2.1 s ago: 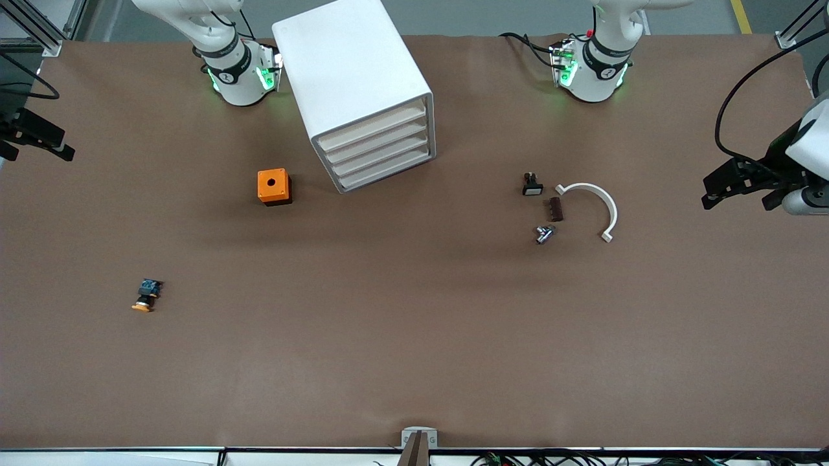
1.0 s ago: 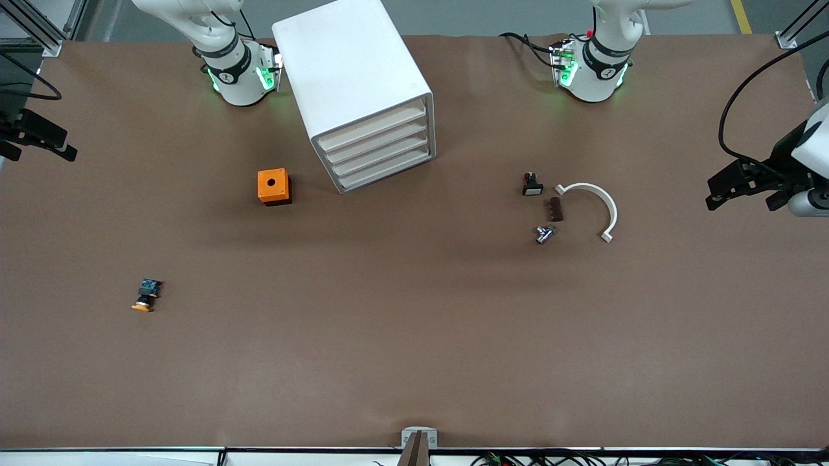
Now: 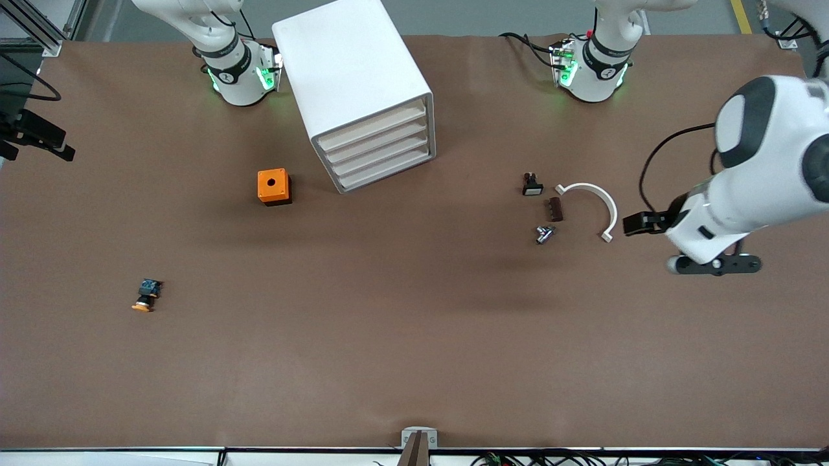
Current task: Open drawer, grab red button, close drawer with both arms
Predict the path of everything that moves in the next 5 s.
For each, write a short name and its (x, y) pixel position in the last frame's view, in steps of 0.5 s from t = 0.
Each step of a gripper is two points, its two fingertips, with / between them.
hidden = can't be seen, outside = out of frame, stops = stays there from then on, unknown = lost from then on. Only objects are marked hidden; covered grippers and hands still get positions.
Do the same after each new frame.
white drawer: (359, 100) (359, 100) (359, 100) (359, 100) (359, 100) (359, 100) (359, 100) (359, 100) (360, 103) (362, 106) (369, 122)
robot's left gripper: (628, 232)/(673, 230) (542, 219)/(581, 201) (478, 209)/(503, 178) (439, 200)/(449, 167) (419, 188)/(422, 160) (411, 156)/(413, 140) (408, 148)/(410, 133) (401, 131)/(402, 119) (401, 125)/(402, 121) (402, 126)/(402, 123) (414, 148)/(414, 145)
robot's right gripper: (18, 156)/(71, 156) (19, 156)/(71, 157) (19, 156)/(72, 157) (21, 153)/(73, 154) (22, 152)/(74, 153) (46, 190)/(96, 190) (64, 204)/(115, 203) (68, 211)/(119, 215) (90, 205)/(135, 216) (122, 200)/(161, 219) (169, 198)/(205, 223)

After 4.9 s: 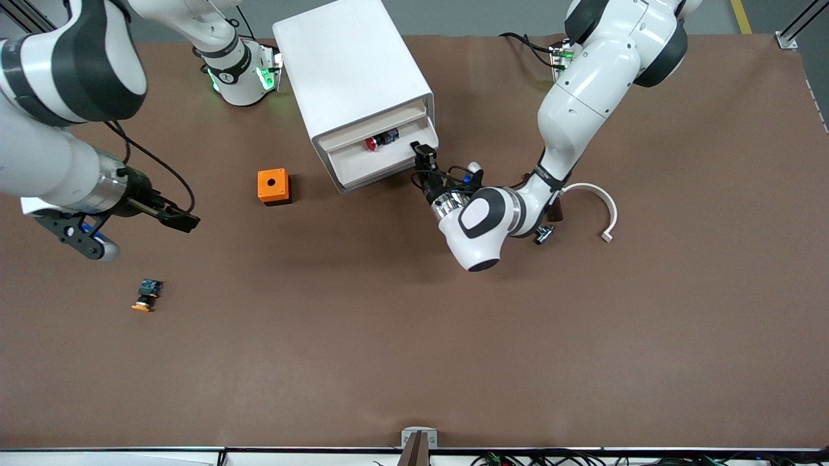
white drawer: (368, 119) (376, 138) (382, 150) (385, 157) stops
red push button: (382, 138) (393, 156) (399, 168) (401, 175) (402, 177) (402, 177) (402, 177) (402, 177) (388, 185) (342, 211) (287, 239)
robot's left gripper: (412, 145)/(412, 142) (425, 167)/(425, 164) (432, 179)/(432, 175) (437, 186)/(437, 180) (449, 214)/(452, 190) (452, 230)/(466, 199) (467, 239)/(490, 207) (483, 250)/(513, 225) (467, 256)/(500, 237) (463, 251)/(497, 236) (456, 247)/(487, 227)
robot's right gripper: (160, 197)/(196, 222) (245, 195)/(278, 223) (311, 192)/(339, 221) (358, 179)/(385, 206) (385, 162)/(411, 188) (391, 163)/(417, 188) (394, 162)/(417, 186) (396, 164)/(416, 185) (401, 170)/(411, 181) (378, 181)/(390, 193) (288, 223)/(304, 231)

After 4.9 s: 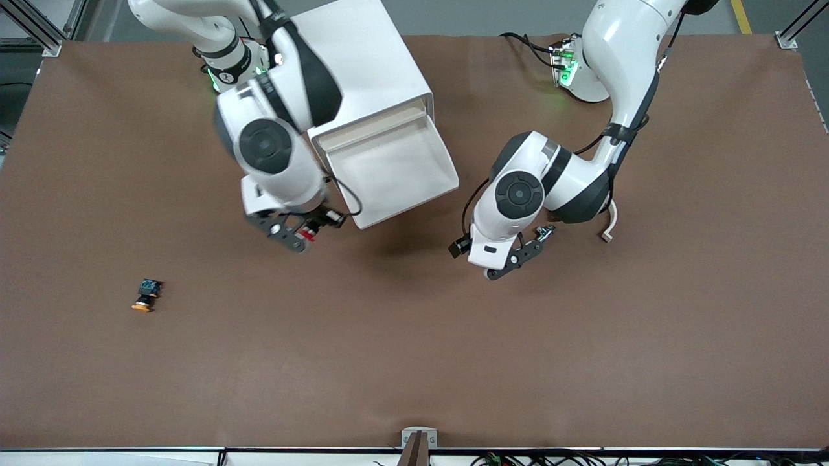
white drawer: (386, 159) (386, 159) (384, 156) (381, 149) (376, 140) (365, 113) (360, 102) stops
red push button: (308, 230) (233, 261) (194, 277) (183, 283) (175, 287) (183, 287) (186, 288) (188, 289) stops
robot's left gripper: (461, 250)/(492, 231) (437, 235)/(469, 216) (422, 221)/(454, 204) (413, 212)/(445, 197) (394, 196)/(427, 183) (374, 168)/(407, 158) (367, 159)/(399, 148) (366, 157)/(397, 145) (378, 186)/(409, 170) (415, 230)/(443, 207) (442, 254)/(469, 228)
robot's right gripper: (316, 210)/(331, 219) (228, 248)/(244, 253) (178, 268)/(194, 270) (164, 276)/(180, 277) (176, 277)/(190, 279) (184, 277)/(199, 278) (184, 280)/(199, 281) (185, 282)/(200, 283) (178, 284)/(203, 286) (168, 284)/(201, 286) (140, 262)/(177, 264)

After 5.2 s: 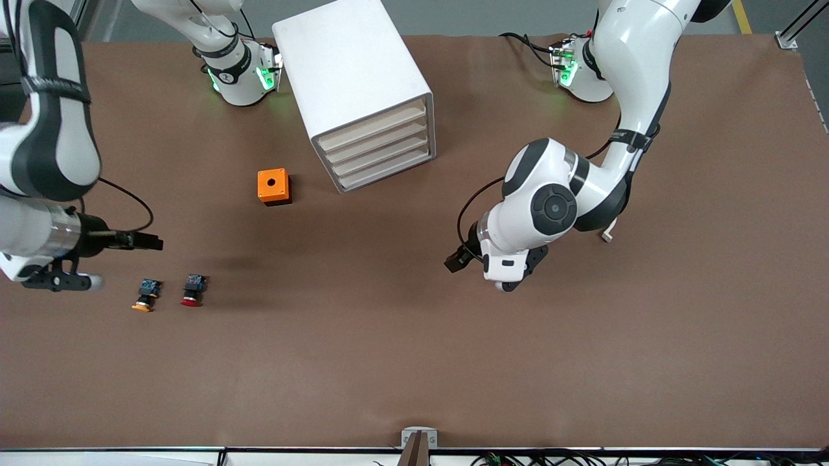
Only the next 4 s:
robot's left gripper: (450, 260)/(476, 235) (478, 280)/(506, 255) (563, 237)/(602, 222) (624, 196)/(670, 193) (671, 180)/(718, 180) (683, 181)/(732, 181) (708, 183)/(761, 182) (722, 182)/(777, 179) (715, 184)/(770, 181)
robot's right gripper: (122, 244)/(160, 245) (80, 213)/(125, 213) (76, 215)/(123, 214) (44, 204)/(96, 204) (30, 183)/(83, 184) (22, 165)/(75, 165) (26, 154)/(77, 154) stops

